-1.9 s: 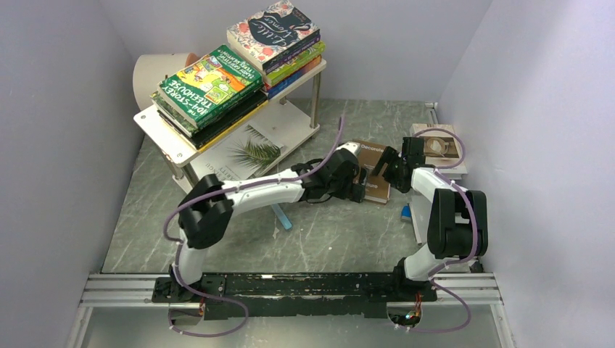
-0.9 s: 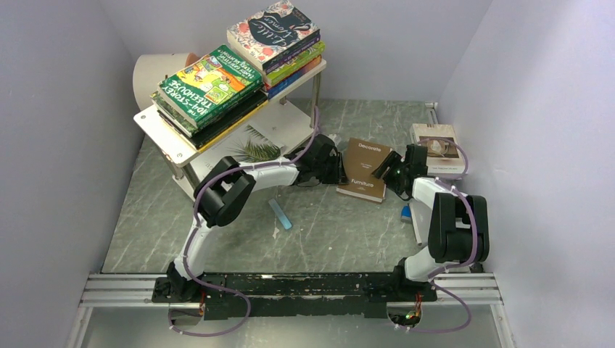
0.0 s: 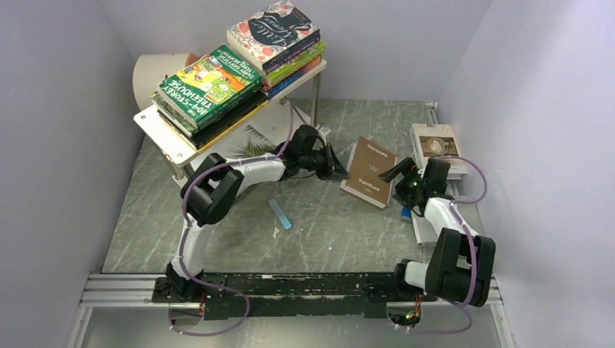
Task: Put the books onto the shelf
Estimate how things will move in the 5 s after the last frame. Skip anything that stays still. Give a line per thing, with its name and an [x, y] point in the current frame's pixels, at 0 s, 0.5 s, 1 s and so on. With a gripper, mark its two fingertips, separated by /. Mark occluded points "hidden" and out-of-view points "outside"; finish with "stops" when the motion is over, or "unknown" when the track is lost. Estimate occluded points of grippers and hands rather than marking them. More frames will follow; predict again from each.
brown and white Decorate Furniture book: [370, 172] [369, 168] [369, 164] [368, 161] [373, 153] [365, 147] [363, 151] [364, 161] [365, 168] [364, 161] [363, 154]
robot's left gripper: [349, 177]/[349, 177] [349, 169]/[349, 169] [346, 169]/[346, 169] [343, 176]/[344, 176] [333, 183]/[345, 173] [346, 178]/[356, 166] [353, 169]/[355, 164] [350, 178]/[353, 176] [349, 185]/[350, 183] [344, 183]/[349, 180] [328, 189]/[341, 190]
robot's right gripper: [380, 176]/[394, 194] [370, 177]/[375, 198] [376, 162]/[377, 177] [381, 167]/[382, 177] [386, 162]/[389, 170] [382, 159]/[383, 167] [378, 163]/[379, 178] [380, 156]/[391, 171] [374, 159]/[377, 168] [378, 152]/[380, 155] [387, 145]/[391, 149]

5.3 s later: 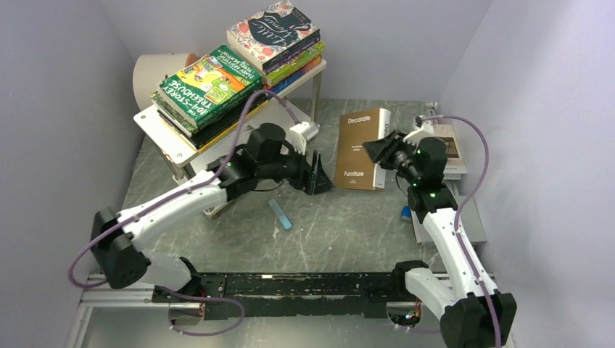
brown and white Decorate Furniture book: [362, 149] [334, 148] [302, 147] [279, 166] [259, 172] [269, 167] [279, 163] [306, 146] [320, 142] [327, 143] [323, 122]
robot's left gripper: [319, 178]/[334, 187] [265, 111]/[288, 121] [213, 80]/[244, 82] [180, 67]/[218, 63] [174, 60]/[215, 54] [179, 74]/[220, 69] [193, 124]/[224, 119] [273, 127]/[299, 123] [298, 122]/[318, 111] [304, 130]/[316, 125] [305, 125]/[313, 122]
robot's right gripper: [366, 143]/[373, 145] [339, 146]/[347, 146] [298, 144]/[308, 139] [274, 168]/[282, 160] [254, 180]/[259, 171] [241, 172]/[245, 163] [271, 172]/[278, 163] [306, 158]/[318, 150] [318, 154]/[329, 146] [318, 157]/[327, 149] [310, 166]/[334, 145]

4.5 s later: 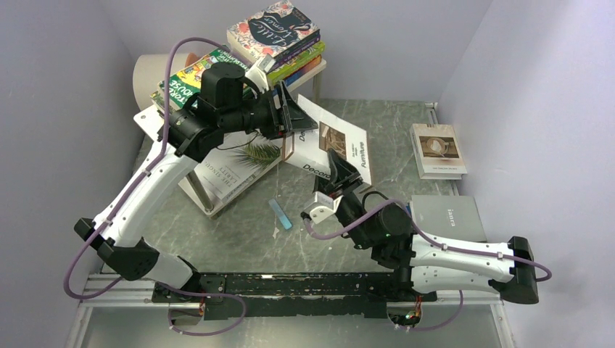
brown and white Decorate Furniture book: [327, 143] [323, 121] [319, 92] [310, 55] [299, 45] [301, 50] [302, 60] [310, 93] [312, 146] [282, 167] [252, 160]
robot's left gripper: [304, 130]/[317, 125] [306, 126]/[313, 122] [295, 81]/[303, 78] [277, 48]/[284, 44] [267, 40]/[274, 35] [268, 46]/[274, 41] [268, 56]/[274, 51] [257, 71]/[272, 61] [217, 79]/[241, 76] [193, 94]/[220, 93] [193, 101]/[221, 100]
robot's right gripper: [318, 157]/[327, 149] [310, 166]/[333, 145] [310, 170]/[342, 144] [319, 141]/[338, 137] [327, 102]/[323, 103] [327, 87]/[312, 90] [322, 79]/[309, 84] [330, 90]/[324, 94] [332, 157]/[331, 162] [295, 165]/[297, 171] [256, 149]/[259, 154]

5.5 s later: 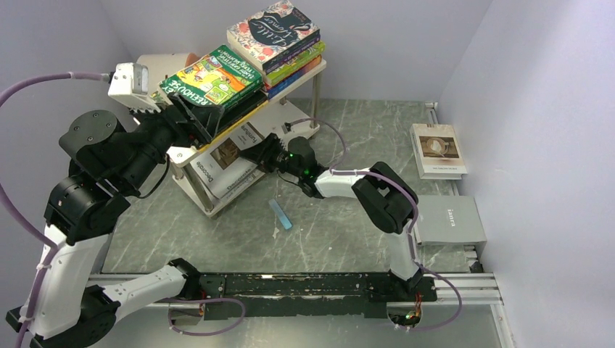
robot's right gripper: [239, 153]/[243, 158] [234, 151]/[244, 158] [241, 148]/[258, 155] [247, 142]/[267, 147] [266, 140]/[290, 143] [259, 145]/[275, 144] [257, 146]/[266, 143] [257, 142]/[260, 140] [257, 143]/[271, 139] [263, 132]/[284, 130] [271, 140]/[285, 144]

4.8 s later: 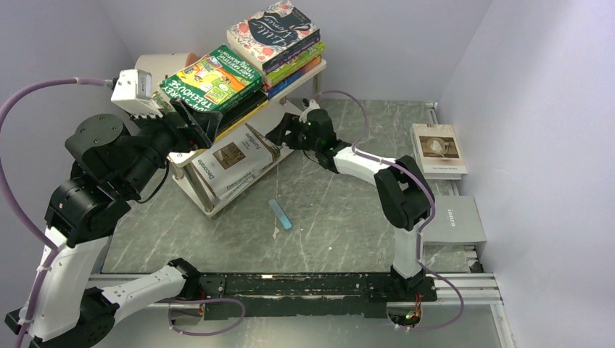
robot's left gripper: [190, 113]/[220, 112] [190, 113]/[220, 112] [189, 113]/[220, 112] [188, 114]/[219, 113] [189, 114]/[219, 114] [188, 114]/[219, 114] [188, 114]/[219, 114] [188, 115]/[218, 114] [188, 115]/[218, 114] [188, 116]/[219, 116] [221, 116]/[247, 128]
robot's right gripper: [267, 136]/[282, 138] [268, 132]/[282, 136] [266, 139]/[280, 144] [269, 146]/[283, 151] [262, 147]/[279, 150] [264, 155]/[273, 155] [264, 149]/[273, 149] [268, 161]/[277, 161] [266, 163]/[272, 163] [271, 158]/[279, 158] [358, 138]/[378, 148]

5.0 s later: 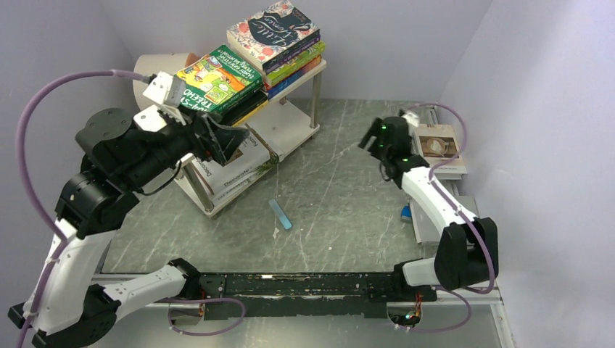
cream book with coffee cup photo: [438, 150] [438, 150] [438, 150] [438, 150] [437, 148] [436, 145] [436, 145] [435, 143] [423, 141] [394, 145] [370, 156]
robot's left gripper: [223, 116]/[249, 129] [257, 123]/[274, 143] [264, 128]/[279, 149] [262, 126]/[278, 147] [250, 124]/[270, 144] [248, 123]/[268, 143] [247, 123]/[268, 143] [248, 123]/[269, 142] [248, 125]/[268, 144] [263, 146]/[279, 160] [317, 177]/[336, 191]
robot's right gripper: [363, 138]/[383, 149] [424, 160]/[435, 180] [428, 163]/[433, 183] [428, 163]/[432, 182] [421, 168]/[422, 172] [423, 161]/[424, 170] [427, 160]/[429, 176] [427, 161]/[428, 165] [419, 163]/[419, 163] [401, 157]/[401, 157] [388, 162]/[388, 163]

